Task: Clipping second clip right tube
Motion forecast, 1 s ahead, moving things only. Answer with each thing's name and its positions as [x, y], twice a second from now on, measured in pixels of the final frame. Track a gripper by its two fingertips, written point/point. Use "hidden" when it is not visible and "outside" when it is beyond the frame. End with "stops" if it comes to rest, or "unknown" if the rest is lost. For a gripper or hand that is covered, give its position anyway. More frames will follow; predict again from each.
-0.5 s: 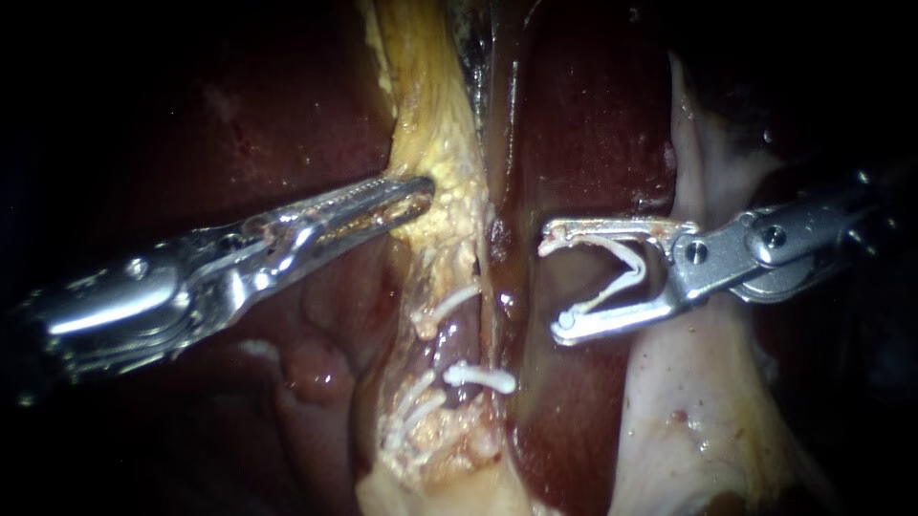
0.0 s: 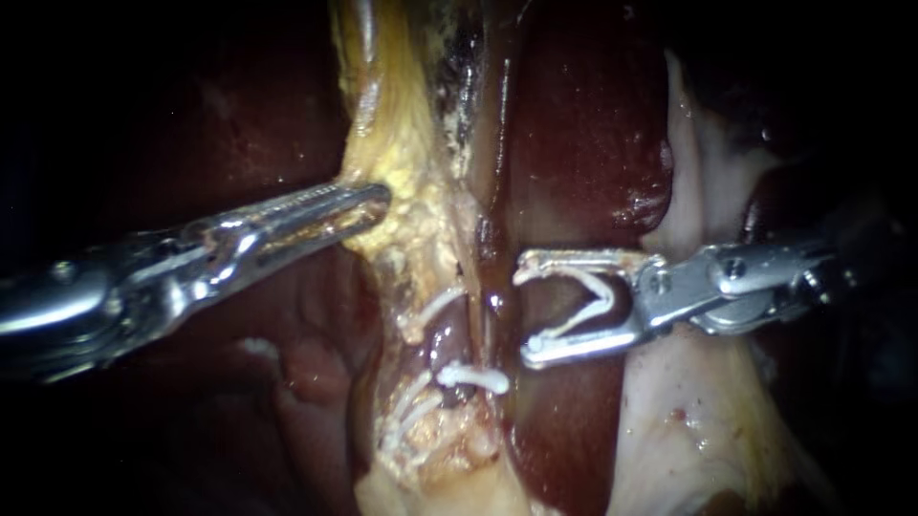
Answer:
white surgical clip: [568, 304] [505, 363] [468, 357]
yellowish gallbladder: [403, 138] [376, 143] [376, 146]
left gripper: [387, 191]/[384, 208] [336, 198]/[333, 216] [336, 206]/[333, 226]
right gripper: [519, 261]/[524, 358] [466, 327]/[472, 410] [433, 320]/[433, 400]

